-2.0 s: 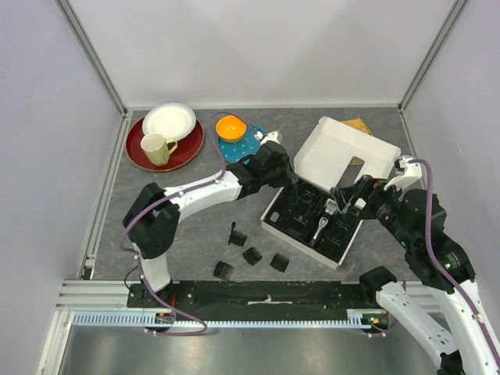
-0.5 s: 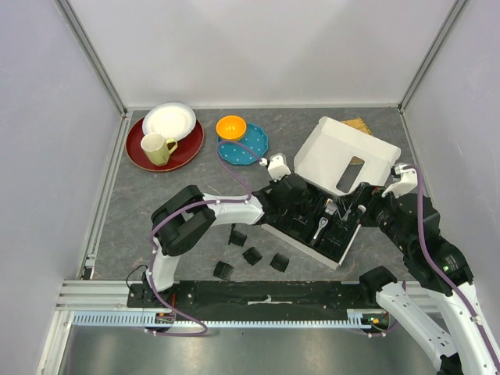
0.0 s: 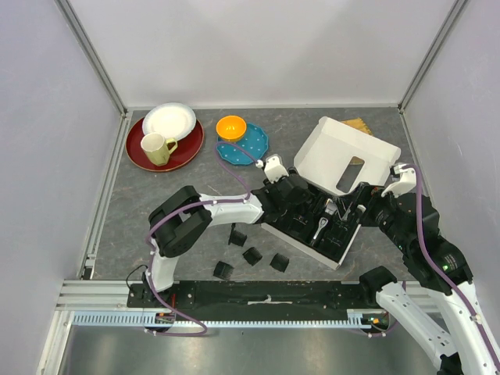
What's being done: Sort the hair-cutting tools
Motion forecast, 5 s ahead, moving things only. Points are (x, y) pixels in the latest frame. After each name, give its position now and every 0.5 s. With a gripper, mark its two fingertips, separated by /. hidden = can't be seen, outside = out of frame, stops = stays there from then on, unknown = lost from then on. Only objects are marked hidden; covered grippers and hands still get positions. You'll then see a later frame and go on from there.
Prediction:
small black cleaning brush: (232, 233) (232, 233) (232, 233) (232, 233) (232, 233) (232, 233) (232, 233) (231, 232) (230, 230) (243, 220) hidden
robot's left gripper: (288, 190)/(304, 183) (281, 179)/(299, 173) (237, 217)/(256, 215) (221, 230)/(242, 227) (225, 234)/(243, 231) (228, 232)/(238, 231) (230, 231)/(235, 231) (230, 229)/(231, 229) (227, 228)/(228, 228) (249, 211)/(250, 212) (278, 207)/(279, 207)
robot's right gripper: (335, 198)/(361, 201) (334, 199)/(360, 201) (327, 204)/(353, 205) (323, 204)/(349, 204) stops

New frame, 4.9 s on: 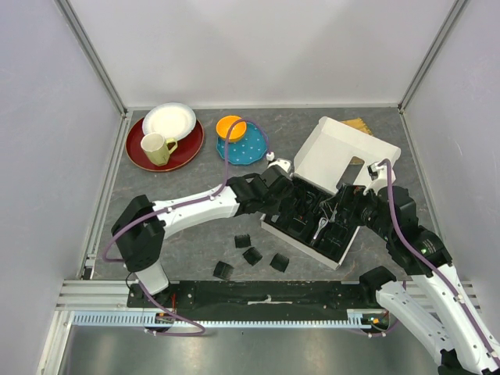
robot's left gripper: (275, 207)/(275, 207) (287, 208)/(287, 208) (286, 211)/(287, 211) (287, 212)/(287, 212) (287, 212)/(287, 212) (287, 211)/(287, 211) (281, 196)/(283, 196) (236, 208)/(250, 210) (202, 204)/(220, 199) (185, 208)/(203, 198) (186, 211)/(204, 200)
robot's right gripper: (322, 204)/(347, 205) (323, 205)/(348, 206) (324, 205)/(349, 206) (325, 205)/(350, 206) (325, 205)/(351, 207) (326, 205)/(351, 207) (326, 207)/(352, 208) (311, 213)/(334, 210) (267, 247)/(283, 228) (229, 283)/(239, 255) (220, 281)/(228, 253)

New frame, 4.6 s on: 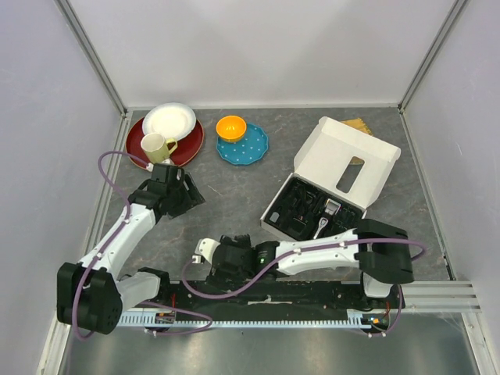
robot's left gripper: (185, 211)/(203, 200) (186, 212)/(204, 201) (187, 211)/(204, 201) (186, 210)/(204, 199) (188, 205)/(205, 195) (192, 205)/(208, 196) stops
robot's right gripper: (226, 284)/(235, 256) (217, 280)/(224, 253) (218, 272)/(225, 257) (222, 257)/(232, 245) (270, 208)/(285, 210) (298, 206)/(311, 213) (299, 211)/(313, 217) (296, 215)/(310, 220) (295, 215)/(311, 221) (291, 214)/(311, 222) (297, 214)/(311, 219)

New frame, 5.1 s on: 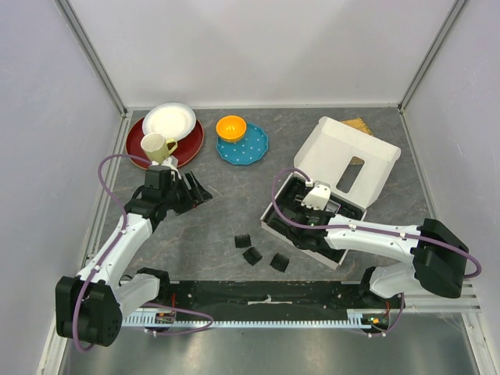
black comb guard: hidden hidden (283, 223) (286, 221) (294, 221) (297, 222) (298, 224) (298, 224) hidden hidden hidden
robot's left gripper: (195, 205)/(211, 196) (195, 205)/(211, 196) (195, 205)/(211, 196) (196, 205)/(212, 196) (237, 219)/(252, 218) (251, 220)/(265, 219) (257, 225)/(271, 223) (255, 220)/(270, 218) (232, 211)/(251, 207) (212, 209)/(232, 204) (209, 209)/(229, 204)
robot's right gripper: (297, 214)/(309, 218) (298, 217)/(305, 219) (296, 217)/(303, 219) (297, 211)/(305, 213) (299, 212)/(312, 213) (298, 213)/(303, 212) (296, 219)/(301, 219) (294, 216)/(308, 215) (277, 223)/(299, 218) (268, 252)/(291, 252) (269, 254)/(293, 260)

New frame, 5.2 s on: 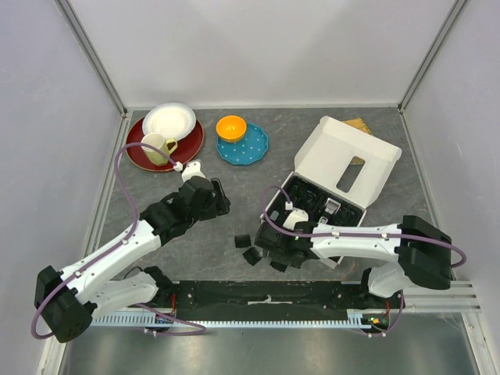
black comb guard: (280, 262) hidden hidden hidden hidden (273, 249) (274, 249) (273, 249) (273, 248) (272, 248) (266, 227)
robot's left gripper: (208, 207)/(228, 202) (206, 206)/(227, 201) (206, 206)/(227, 201) (206, 207)/(227, 202) (210, 215)/(229, 211) (227, 236)/(242, 234) (241, 238)/(254, 237) (234, 232)/(248, 231) (227, 230)/(243, 228) (227, 231)/(242, 228) (238, 225)/(251, 225)
robot's right gripper: (266, 253)/(288, 261) (267, 253)/(287, 261) (268, 248)/(289, 256) (270, 251)/(289, 257) (272, 247)/(285, 251) (273, 242)/(280, 244) (268, 238)/(272, 240) (266, 244)/(292, 250) (266, 245)/(290, 251) (271, 244)/(286, 249) (263, 221)/(277, 229)

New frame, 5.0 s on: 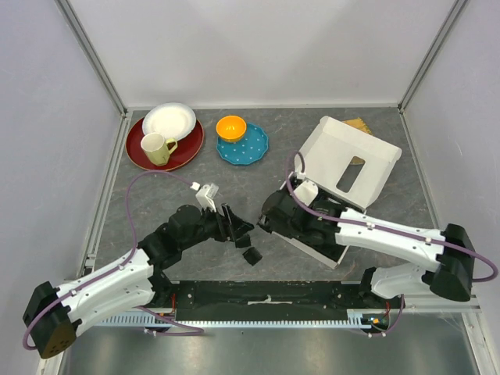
black comb guard: (266, 224) (263, 198) (264, 192) (265, 191) (266, 191) (277, 193) (301, 215) (317, 239) (322, 239) (323, 240) (325, 242)
robot's left gripper: (240, 223)/(253, 225) (262, 205)/(271, 212) (262, 199)/(270, 203) (258, 194)/(265, 196) (262, 193)/(263, 194) (269, 194)/(269, 194) (316, 207)/(316, 207) (318, 243)/(318, 243) (324, 235)/(324, 235) (326, 237)/(326, 237) (327, 239)/(327, 239)
robot's right gripper: (263, 217)/(277, 225) (261, 192)/(274, 202) (263, 188)/(275, 198) (265, 184)/(276, 195) (263, 184)/(274, 195) (273, 180)/(294, 196) (320, 166)/(344, 174) (340, 175)/(362, 181) (347, 181)/(368, 188) stops

